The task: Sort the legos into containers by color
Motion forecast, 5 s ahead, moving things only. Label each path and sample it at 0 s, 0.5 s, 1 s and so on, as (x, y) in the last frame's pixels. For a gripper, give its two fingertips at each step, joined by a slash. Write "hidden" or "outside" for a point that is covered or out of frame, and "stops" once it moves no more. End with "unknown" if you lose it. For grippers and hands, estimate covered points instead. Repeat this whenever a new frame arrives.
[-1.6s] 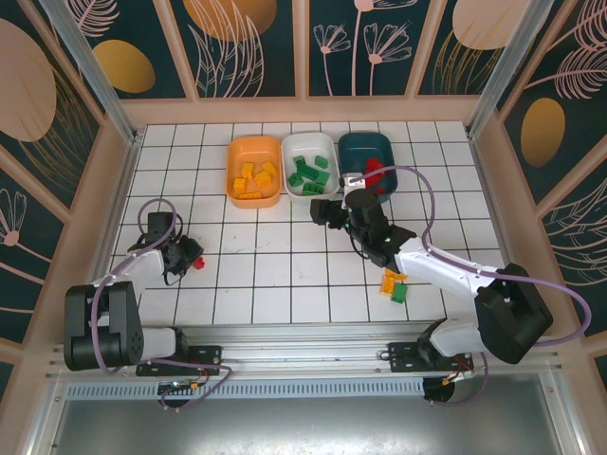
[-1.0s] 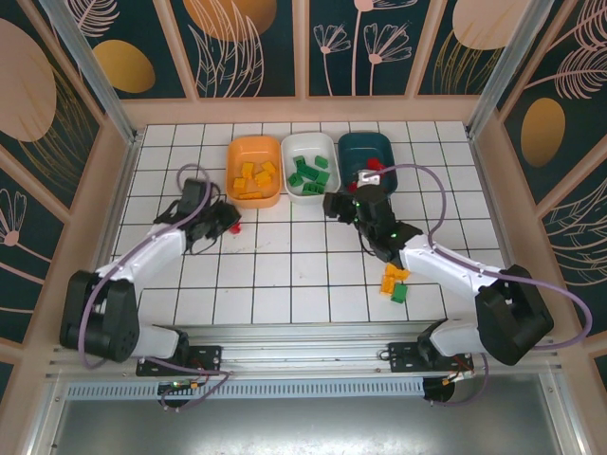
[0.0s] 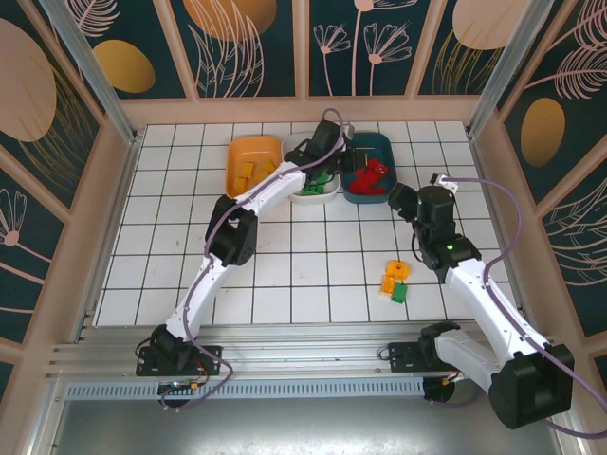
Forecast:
rounded yellow lego: (397, 270) (397, 270) (397, 270) (397, 270) (394, 270) (389, 268) (382, 264) hidden (256, 171) (254, 183) (253, 186)
robot's left gripper: (358, 161)/(363, 161) (354, 159)/(372, 156) (291, 182)/(313, 181) (258, 226)/(282, 222) (258, 226)/(282, 223) (255, 226)/(279, 222) (247, 231)/(272, 226) (212, 239)/(235, 223) (203, 255)/(225, 236) (210, 251)/(232, 233) (248, 238)/(267, 228)
robot's right gripper: (402, 189)/(427, 202) (402, 198)/(428, 212) (395, 228)/(422, 244) (386, 256)/(414, 271) (382, 263)/(408, 275) (382, 260)/(400, 268) (378, 256)/(395, 263) (322, 208)/(340, 212) (255, 161)/(272, 161) (250, 166)/(274, 164) (321, 194)/(346, 194)

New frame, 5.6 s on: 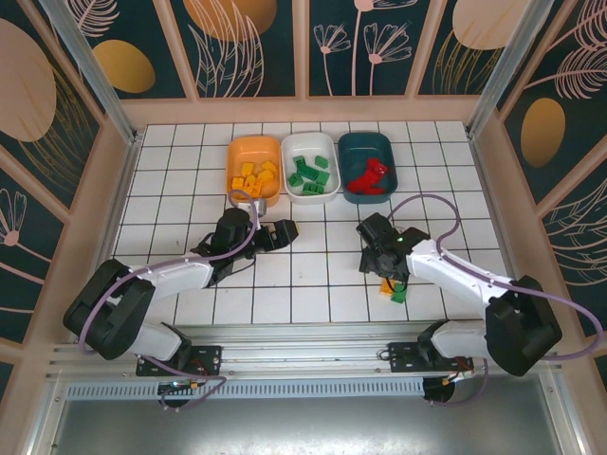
square yellow lego: (387, 285) (385, 286) (383, 288) (380, 293) (379, 300) (374, 302) hidden (261, 188) (255, 187) stops
robot's left gripper: (279, 233)/(297, 228) (279, 232)/(298, 227) (278, 233)/(297, 228) (279, 233)/(297, 227) (278, 233)/(297, 228) (278, 235)/(296, 229) (220, 230)/(242, 213) (210, 247)/(230, 228) (223, 241)/(241, 226) (267, 244)/(284, 236) (278, 246)/(294, 240)
robot's right gripper: (370, 265)/(395, 270) (375, 272)/(396, 276) (363, 268)/(383, 272) (358, 280)/(382, 282) (357, 291)/(382, 292) (367, 300)/(381, 301) (316, 244)/(325, 244) (260, 184)/(274, 184) (271, 184)/(292, 181) (369, 251)/(397, 258) (391, 279)/(418, 293)

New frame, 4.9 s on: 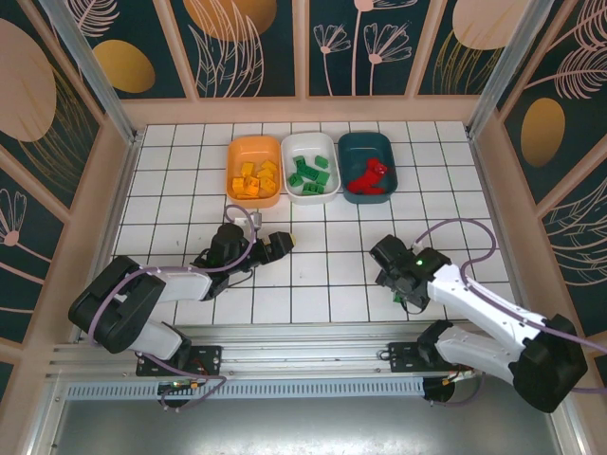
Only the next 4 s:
square green lego: (400, 294) hidden hidden hidden hidden (309, 155) stops
robot's left gripper: (278, 246)/(294, 240) (277, 241)/(294, 235) (254, 232)/(277, 222) (189, 231)/(215, 211) (184, 229)/(212, 209) (200, 198)/(234, 192) (176, 198)/(213, 194) (155, 212)/(190, 202) (152, 214)/(185, 204)
robot's right gripper: (390, 279)/(417, 293) (386, 285)/(401, 292) (364, 248)/(372, 251) (303, 158)/(323, 160) (304, 168)/(333, 167) (315, 189)/(350, 179) (391, 179)/(426, 182) (405, 201)/(440, 201) (404, 214)/(436, 217)

